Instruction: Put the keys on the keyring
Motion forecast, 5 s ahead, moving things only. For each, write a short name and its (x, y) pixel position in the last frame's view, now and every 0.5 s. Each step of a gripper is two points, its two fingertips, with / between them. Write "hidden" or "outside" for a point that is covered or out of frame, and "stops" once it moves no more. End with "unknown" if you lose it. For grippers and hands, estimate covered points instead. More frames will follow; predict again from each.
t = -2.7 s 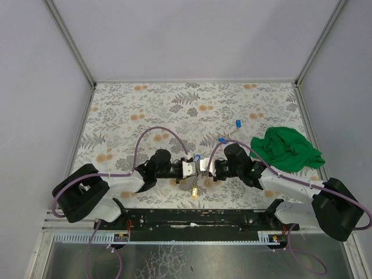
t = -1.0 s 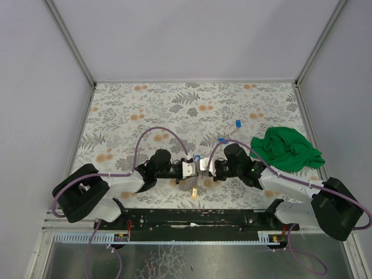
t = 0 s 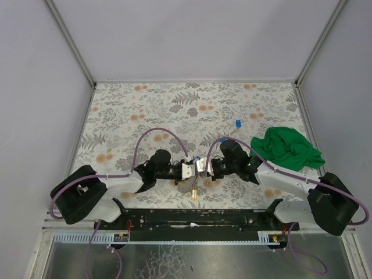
key with red tag: hidden hidden hidden hidden hidden hidden (205, 173) (212, 174) (212, 168) (210, 162) (210, 160)
robot's left gripper: (198, 176)/(198, 176) (198, 176)/(198, 176) (198, 177)/(198, 177) (199, 177)/(199, 177) (199, 177)/(199, 177) (199, 178)/(199, 178) (198, 177)/(198, 177) (196, 171)/(196, 171) stops
robot's right gripper: (201, 174)/(201, 174) (204, 174)/(204, 174) (205, 175)/(205, 175) (204, 176)/(204, 176) (204, 176)/(204, 176) (204, 177)/(204, 177) (206, 173)/(206, 173) (215, 171)/(215, 171) (217, 170)/(217, 170) (214, 160)/(214, 160) (215, 157)/(218, 155)

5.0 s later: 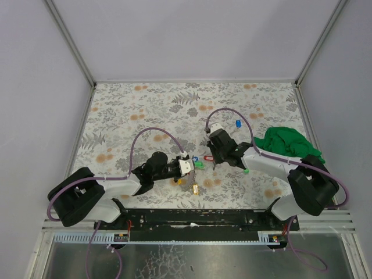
key with red tag: (210, 160) (210, 160) (210, 160) (210, 160) (209, 159) (206, 167) (201, 171) stops
robot's right gripper: (215, 157)/(218, 155) (214, 158)/(217, 157) (214, 159)/(216, 158) (215, 159)/(215, 159) (214, 158)/(214, 158) (207, 165)/(207, 165) (204, 173)/(204, 173) stops

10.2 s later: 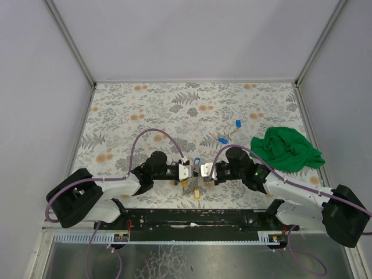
robot's left gripper: (199, 175)/(199, 175) (199, 177)/(199, 177) (199, 179)/(199, 179) (199, 180)/(199, 180) (199, 178)/(199, 178) (198, 173)/(198, 173) (195, 170)/(195, 170) (193, 167)/(193, 167) stops
robot's right gripper: (203, 174)/(203, 174) (203, 175)/(203, 175) (202, 176)/(202, 176) (201, 180)/(201, 180) (199, 178)/(199, 178) (200, 176)/(200, 176) (201, 173)/(201, 173) (198, 172)/(198, 172) (199, 167)/(199, 167) stops

